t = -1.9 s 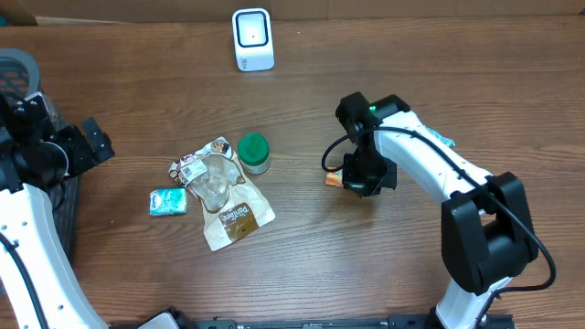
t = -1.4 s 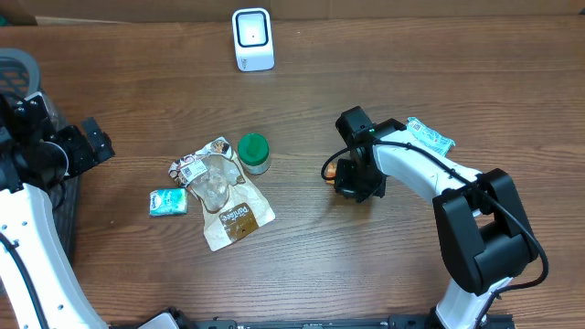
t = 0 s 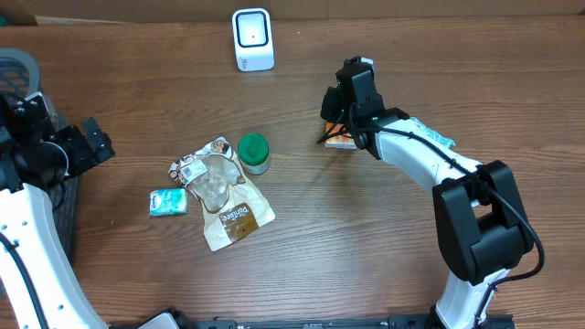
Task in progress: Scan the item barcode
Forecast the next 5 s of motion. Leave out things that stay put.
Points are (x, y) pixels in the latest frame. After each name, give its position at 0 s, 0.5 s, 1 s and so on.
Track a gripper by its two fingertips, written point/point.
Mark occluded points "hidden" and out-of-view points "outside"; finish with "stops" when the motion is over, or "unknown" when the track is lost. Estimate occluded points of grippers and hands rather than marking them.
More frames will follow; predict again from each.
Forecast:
small orange packet: (341, 136) (347, 149) (351, 156) (351, 156) (351, 156) (351, 156) hidden (358, 150) (353, 149) (334, 152) (328, 155)
robot's right gripper: (334, 98)/(334, 98) (329, 123)/(329, 123) (345, 156)/(345, 156) (359, 155)/(370, 158) (312, 140)/(324, 142) (313, 156)/(325, 158) (336, 167)/(351, 169) (387, 150)/(401, 154) (376, 150)/(387, 154) (338, 141)/(351, 143) (351, 148)/(371, 152)

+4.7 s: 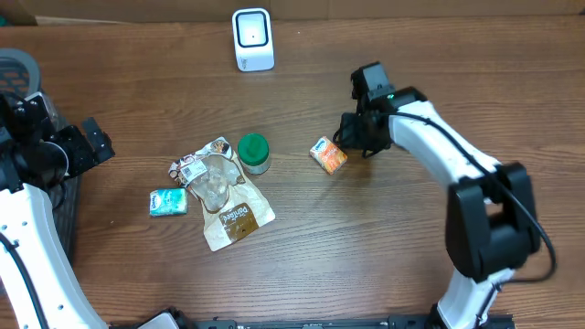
small orange packet: (328, 155) (328, 155) (328, 155) (328, 155) (326, 155) (319, 158) (313, 149) (317, 128) (321, 125) (321, 123) hidden
robot's right gripper: (343, 141)/(359, 142) (344, 153)/(362, 159) (340, 146)/(355, 150) (343, 144)/(360, 146) (336, 157)/(349, 158) (332, 161)/(333, 161) (317, 161)/(317, 161) (333, 136)/(333, 136) (333, 134)/(333, 134) (332, 132)/(332, 132) (317, 107)/(317, 107)

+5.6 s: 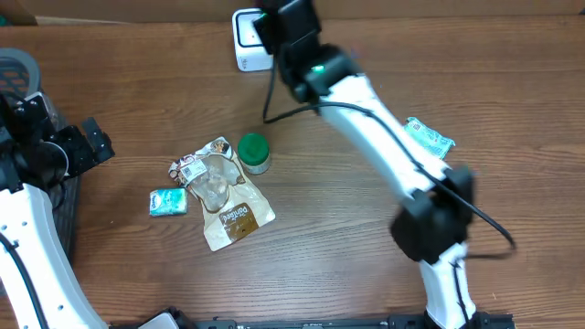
small orange packet: hidden (260, 16) hidden hidden (321, 2) (377, 39) (414, 88) (415, 128) (416, 168) hidden hidden
robot's right gripper: (280, 7)/(280, 7) (267, 21)/(267, 21) (265, 36)/(265, 36) (264, 34)/(264, 34) (291, 4)/(292, 4) (402, 58)/(402, 58) (446, 106)/(446, 106) (441, 150)/(441, 150) (436, 156)/(452, 166) (416, 122)/(433, 131) (379, 186)/(386, 188)

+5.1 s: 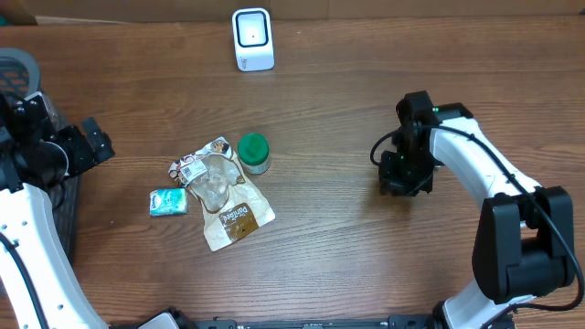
light teal wipes pack: hidden (424, 142) hidden (431, 127) stops
jar with green lid: (254, 154) (254, 154) (254, 154) (254, 154) hidden hidden hidden hidden hidden (284, 160) (284, 160)
robot's right gripper: (384, 192)/(391, 194) (401, 180)/(409, 181) (389, 155)/(402, 157) (320, 149)/(336, 150) (263, 175)/(281, 171) (253, 143)/(289, 126) (237, 163)/(266, 138) (248, 158)/(266, 141) (282, 176)/(284, 146) (293, 182)/(285, 140) (276, 131)/(310, 110)

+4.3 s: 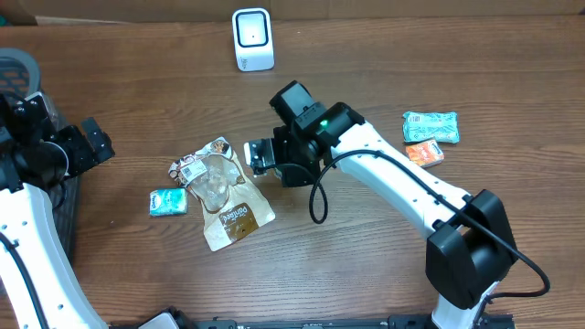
jar with green lid: (284, 160) (284, 160) (284, 160) (284, 160) (284, 160) (284, 160) (285, 160) (290, 159) (291, 142) (286, 101) (269, 48)
robot's right gripper: (286, 181)/(280, 150) (274, 148)/(294, 111) (283, 128)/(319, 110) (271, 144)/(301, 115) (270, 158)/(297, 127) (267, 166)/(293, 136) (271, 168)/(295, 141) (280, 157)/(298, 139) (277, 147)/(295, 133) (304, 87)/(314, 84) (258, 30)/(280, 12)

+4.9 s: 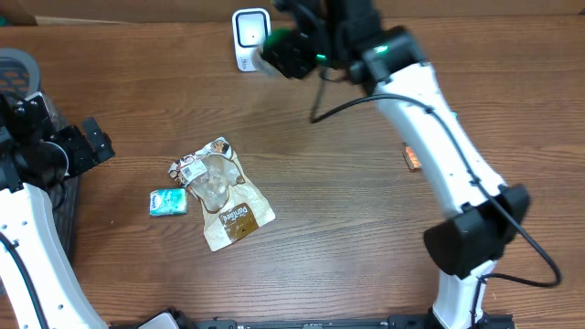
jar with green lid: (271, 53) (261, 28) (254, 7) (257, 5) (264, 5) (301, 56) (359, 135) (390, 138) (392, 122) (392, 122) (392, 137)
robot's right gripper: (267, 48)/(288, 32) (258, 3)/outside (253, 25)/(258, 1) (259, 20)/outside (252, 16)/outside (303, 78)/(326, 63) (364, 125)/(389, 125) (384, 125)/(408, 128) (393, 131)/(418, 133) (385, 103)/(411, 105) (386, 126)/(410, 128)

